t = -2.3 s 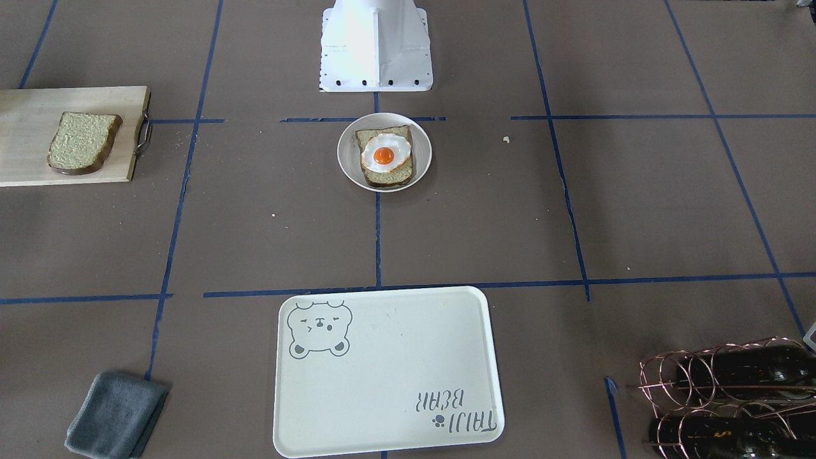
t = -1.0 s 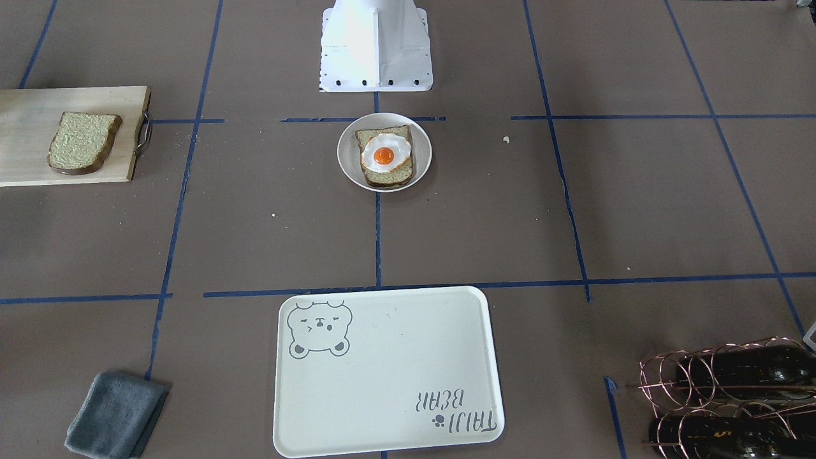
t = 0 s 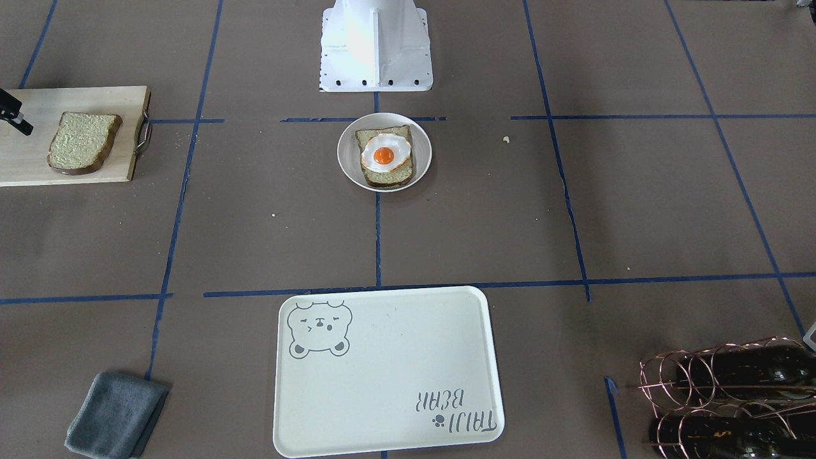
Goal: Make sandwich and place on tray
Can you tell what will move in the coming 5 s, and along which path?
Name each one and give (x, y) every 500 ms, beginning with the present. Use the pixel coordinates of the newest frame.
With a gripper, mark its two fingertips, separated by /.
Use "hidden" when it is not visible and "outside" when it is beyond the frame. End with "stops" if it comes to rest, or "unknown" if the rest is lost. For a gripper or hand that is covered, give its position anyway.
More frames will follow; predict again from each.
plain bread slice: (84, 142) (84, 142) (84, 142) (84, 142) (85, 142) (88, 142) (92, 140) (102, 134) (129, 131) (201, 134) (273, 137)
robot's right gripper: (30, 133)/outside (51, 141)/(21, 152) (67, 145)/(42, 153) (66, 146)/(45, 153) (66, 147)/(47, 153) (62, 149)/(54, 152) (62, 149)/(62, 149) (73, 135)/(73, 135) (83, 130)/(83, 130) (131, 146)/(131, 146) (238, 147)/(238, 147)

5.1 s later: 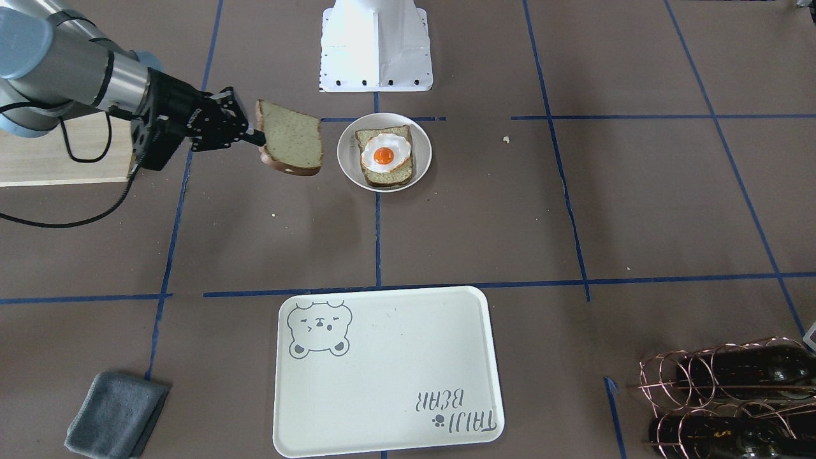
plain bread slice: (289, 138) (328, 138) (367, 138) (386, 140) (385, 146) stops
robot's left gripper: outside outside outside outside outside outside outside outside outside/(788, 169) (717, 186)/(671, 160) (556, 182)/(516, 163)
robot's right gripper: (265, 142)/(265, 142) (352, 132)/(351, 132) (371, 133)/(371, 134) (366, 145)/(366, 145) (361, 154)/(360, 154) (364, 154)/(350, 161) (334, 177)/(295, 190) (211, 213)/(165, 229) (27, 201)/outside outside outside

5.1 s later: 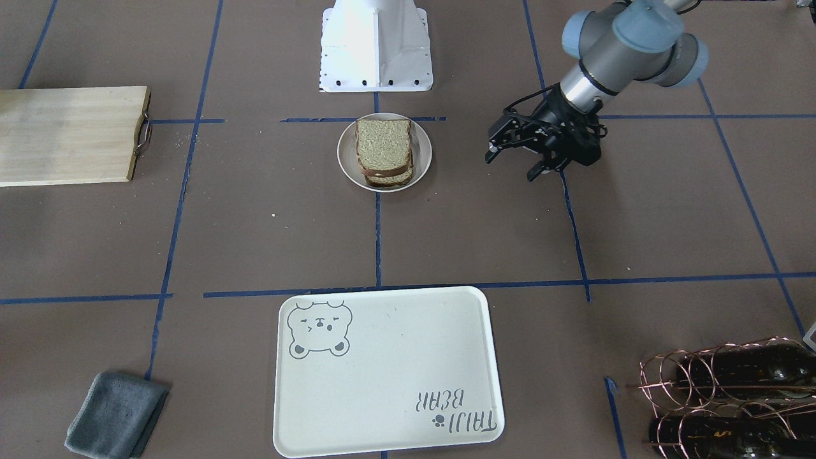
plain bread slice: (384, 148) (384, 148) (383, 150) (380, 157) (378, 165) (385, 183) (383, 238) (378, 305) (375, 357) (375, 369) (375, 380)
white bowl: (384, 152) (384, 152) (383, 153) (382, 155) (382, 159) (390, 177) (390, 229) (387, 292) (385, 342) (386, 353) (386, 363)
bread slice with fried egg: (385, 156) (385, 156) (384, 157) (383, 160) (382, 165) (389, 183) (389, 234) (387, 297) (385, 346) (384, 357) (384, 367)
robot's left gripper: (528, 184)/(488, 165) (453, 178)/(426, 168) (429, 169)/(412, 164) (427, 171)/(416, 167) (420, 168)/(419, 168) (428, 179)/(427, 179) (447, 216)/(445, 216) (441, 298)/(439, 298) (432, 356)/(430, 357) (437, 367)/(426, 366) (490, 338)/(441, 332)

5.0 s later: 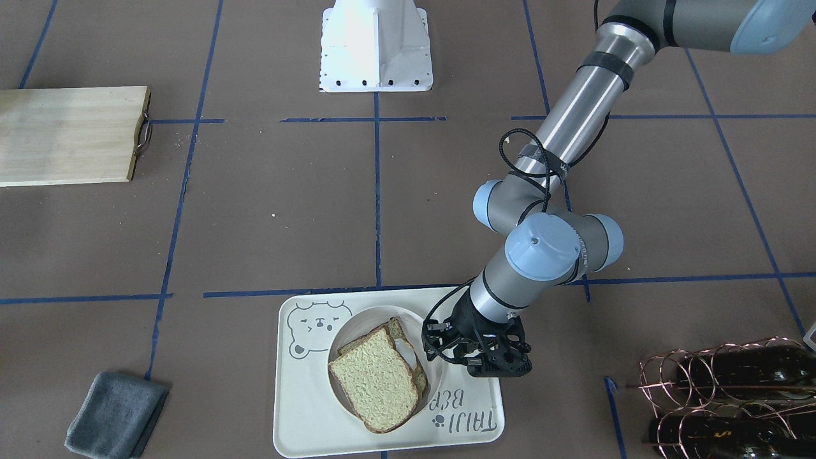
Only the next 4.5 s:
robot's left gripper: (486, 342)/(437, 336) (575, 266)/(525, 252) (729, 227)/(673, 210) outside/(796, 174) outside outside stops

